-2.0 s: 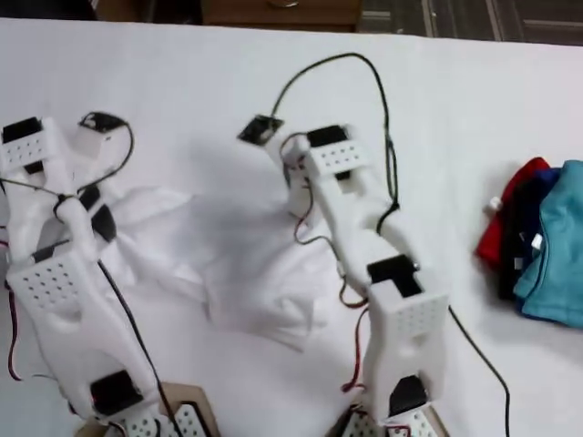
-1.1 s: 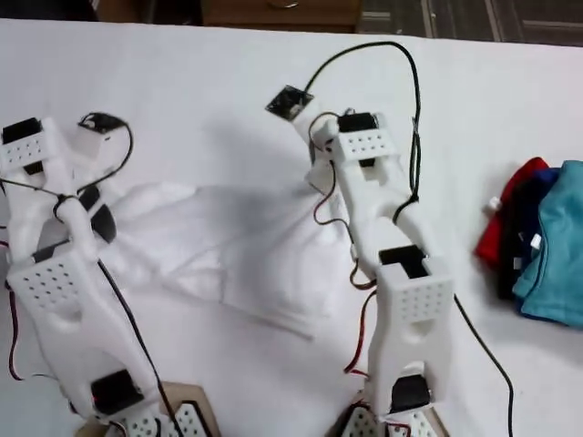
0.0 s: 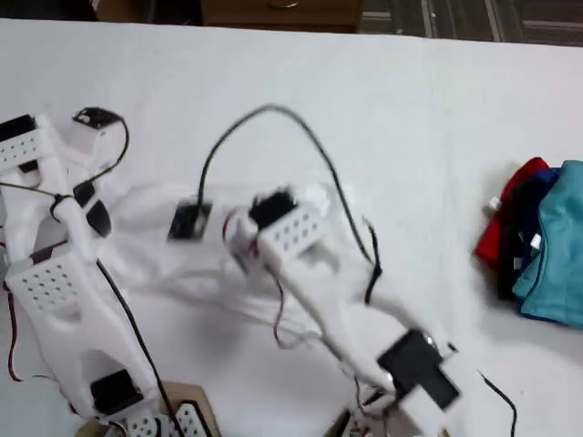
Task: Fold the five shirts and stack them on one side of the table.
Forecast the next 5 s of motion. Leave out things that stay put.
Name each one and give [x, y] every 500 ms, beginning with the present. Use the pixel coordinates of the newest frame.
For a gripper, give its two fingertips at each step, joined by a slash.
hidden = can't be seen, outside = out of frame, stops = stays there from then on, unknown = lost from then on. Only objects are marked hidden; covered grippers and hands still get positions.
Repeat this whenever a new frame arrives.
right gripper: [257, 280]/[265, 257] [271, 330]/[275, 306] [271, 327]/[273, 320] [271, 323]/[273, 317] [275, 326]/[278, 313] [281, 331]/[285, 310] [282, 326]/[284, 320] [270, 297]/[271, 290] [259, 329]/[263, 310] [258, 332]/[262, 317] [260, 329]/[262, 321]

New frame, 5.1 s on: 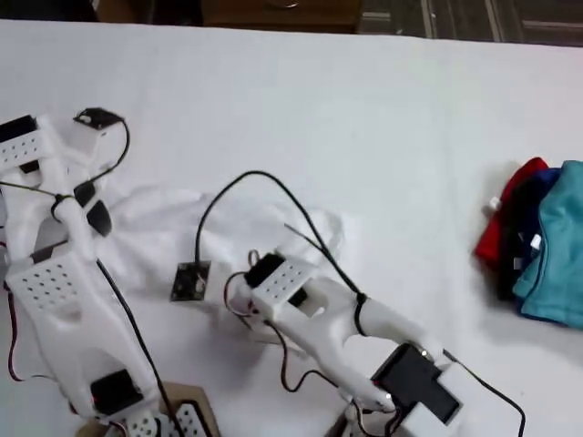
right gripper: [261, 329]/[262, 322] [264, 313]/[266, 308] [261, 277]/[262, 271] [276, 256]/[281, 245] [270, 296]/[276, 280] [264, 336]/[271, 316] [266, 318]/[271, 301] [269, 285]/[273, 272] [273, 252]/[276, 244] [272, 251]/[276, 237] [270, 258]/[276, 236]

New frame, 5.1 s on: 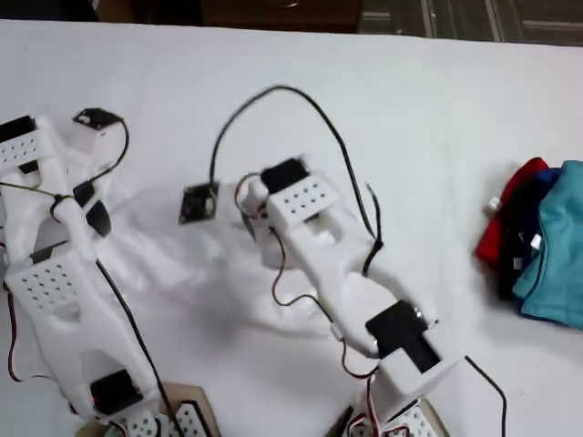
right gripper: [270, 259]/[276, 236] [286, 244]/[289, 237] [281, 230]/[285, 222] [295, 235]/[302, 216] [307, 259]/[312, 238] [291, 307]/[295, 284] [275, 342]/[279, 319] [273, 335]/[276, 322] [276, 320]/[278, 313] [280, 305]/[281, 300] [285, 263]/[286, 257]

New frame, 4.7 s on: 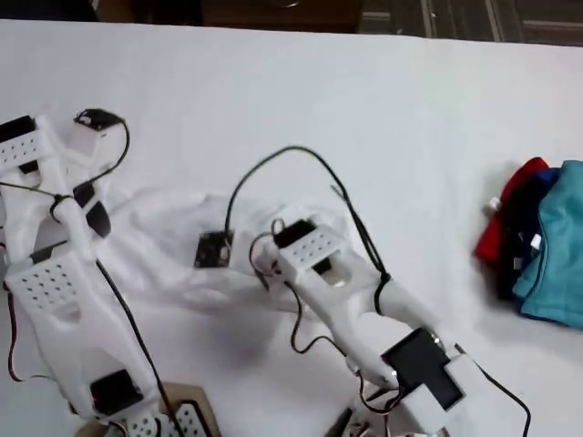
white shirt: [221, 251] [220, 241] [219, 238] [221, 249] [221, 255] [221, 257] [221, 251] [220, 241] [219, 233] stops
right gripper: [280, 294]/[281, 289] [288, 242]/[290, 237] [285, 225]/[288, 218] [275, 275]/[280, 257] [282, 317]/[287, 295] [290, 329]/[294, 317] [292, 294]/[294, 289] [292, 239]/[294, 234] [289, 206]/[291, 200] [294, 202]/[298, 192] [293, 237]/[298, 221]

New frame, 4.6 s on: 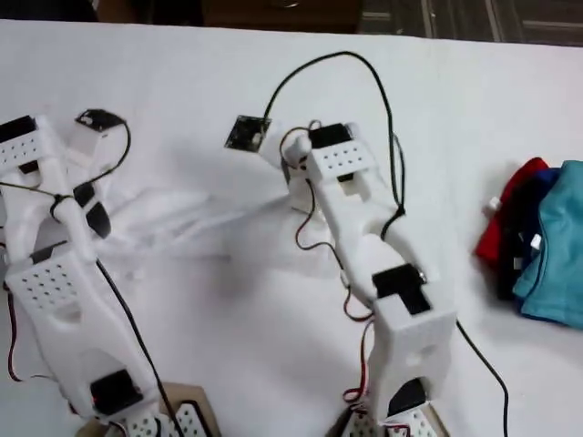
white shirt: [219, 232] [219, 235] [220, 238] [220, 238] [220, 239] [220, 246] [220, 253] [220, 251] [220, 245] stops
right gripper: [295, 202]/[300, 191] [292, 245]/[297, 229] [290, 289]/[295, 267] [286, 277]/[289, 267] [288, 272]/[289, 267] [288, 294]/[290, 289] [287, 322]/[289, 316] [287, 293]/[289, 288] [268, 241]/[270, 236] [271, 210]/[273, 205] [273, 207]/[282, 187]

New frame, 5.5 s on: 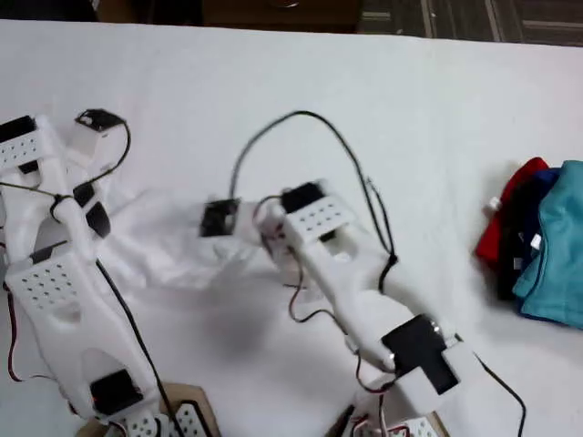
right gripper: [284, 272]/[291, 249] [307, 271]/[314, 249] [257, 262]/[261, 250] [247, 249]/[252, 235] [247, 235]/[254, 215] [288, 259]/[295, 237] [329, 280]/[336, 260] [333, 258]/[338, 244] [336, 236]/[339, 229] [348, 217]/[355, 205] [339, 261]/[347, 240]

